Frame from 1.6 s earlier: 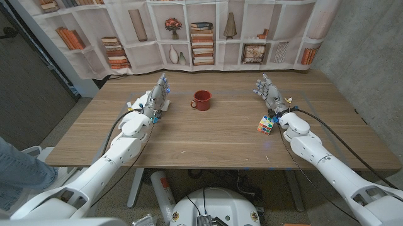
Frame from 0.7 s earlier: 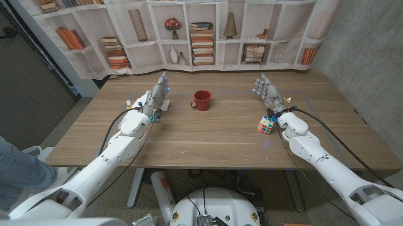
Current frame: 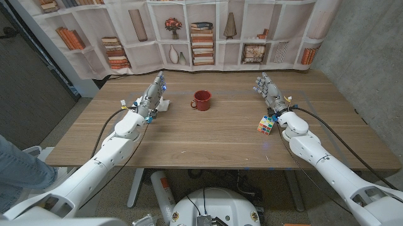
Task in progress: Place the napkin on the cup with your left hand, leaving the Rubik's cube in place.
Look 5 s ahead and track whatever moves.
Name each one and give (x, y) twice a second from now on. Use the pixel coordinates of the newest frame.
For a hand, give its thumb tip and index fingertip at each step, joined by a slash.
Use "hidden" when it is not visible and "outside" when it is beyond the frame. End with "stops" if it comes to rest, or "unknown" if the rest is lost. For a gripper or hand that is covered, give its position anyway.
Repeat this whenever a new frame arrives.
left robot hand: (159, 77)/(162, 71) (156, 76)/(159, 70) (153, 75)/(156, 70) (150, 75)/(152, 70) (146, 73)/(149, 68) (144, 72)/(145, 68) (142, 73)/(141, 68) (140, 74)/(136, 68) (139, 75)/(133, 68) stops

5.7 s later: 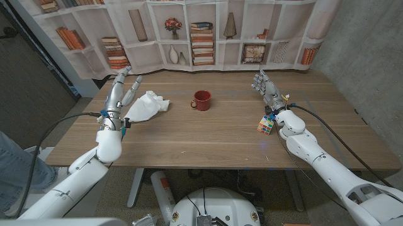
left robot hand: (140, 76)/(130, 67) (140, 75)/(128, 65) (142, 77)/(129, 64) (143, 77)/(130, 65) (144, 78)/(130, 65) (145, 78)/(131, 66) (146, 79)/(131, 66) (147, 81)/(132, 68) (148, 83)/(134, 70) (149, 85)/(136, 71) (151, 86)/(138, 73)

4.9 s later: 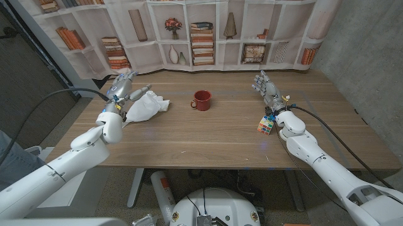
left robot hand: (150, 86)/(137, 72) (152, 88)/(139, 74) (153, 89)/(140, 75) (155, 91)/(140, 77) (156, 93)/(142, 79) (159, 95)/(145, 81) (161, 97)/(147, 83) (163, 98)/(149, 85) (164, 100)/(151, 88) (165, 102)/(152, 90) (166, 104)/(152, 93)

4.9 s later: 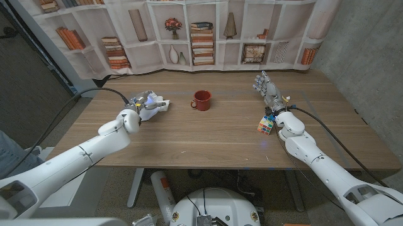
left robot hand: (166, 104)/(152, 92) (166, 106)/(152, 95) (166, 109)/(154, 97) (163, 110)/(155, 98) (161, 111)/(155, 100) (158, 110)/(156, 102) (156, 109)/(155, 102) (157, 109)/(155, 102) (157, 108)/(155, 101) (157, 105)/(156, 99) (157, 102)/(158, 96)

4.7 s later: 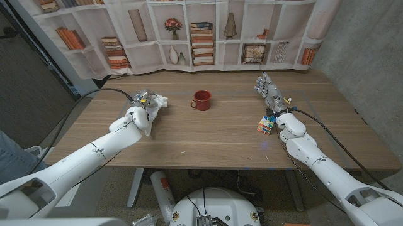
white paper napkin: (154, 108) (155, 105) (154, 103) (154, 100) (154, 97) (155, 93) (156, 90) (157, 87) (158, 85) (162, 83) (166, 81)
left robot hand: (157, 104)/(157, 98) (157, 101)/(159, 94) (157, 99)/(158, 92) (156, 97)/(157, 89) (156, 93)/(158, 85) (156, 90)/(159, 80) (157, 87)/(160, 78) (158, 85)/(162, 75) (159, 82)/(163, 73) (163, 80)/(167, 71) (167, 78)/(171, 69)

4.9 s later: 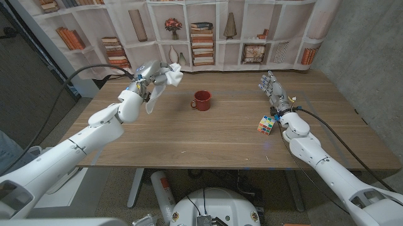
white paper napkin: (165, 82) (169, 80) (172, 78) (177, 76) (181, 75) (185, 74) (189, 74) (192, 75) (194, 77) (195, 80) (196, 82)
left robot hand: (166, 78)/(171, 69) (169, 77)/(174, 67) (173, 75)/(178, 65) (177, 73)/(183, 64) (182, 73)/(188, 64) (186, 72)/(192, 63) (189, 71)/(196, 63) (193, 72)/(201, 64) (195, 73)/(202, 66) (196, 76)/(203, 69) (198, 78)/(204, 72)
right robot hand: (273, 77)/(269, 71) (274, 76)/(271, 70) (274, 76)/(271, 70) (274, 77)/(272, 71) (276, 77)/(273, 71) (277, 76)/(275, 71) (279, 77)/(276, 72) (280, 78)/(278, 72) stops

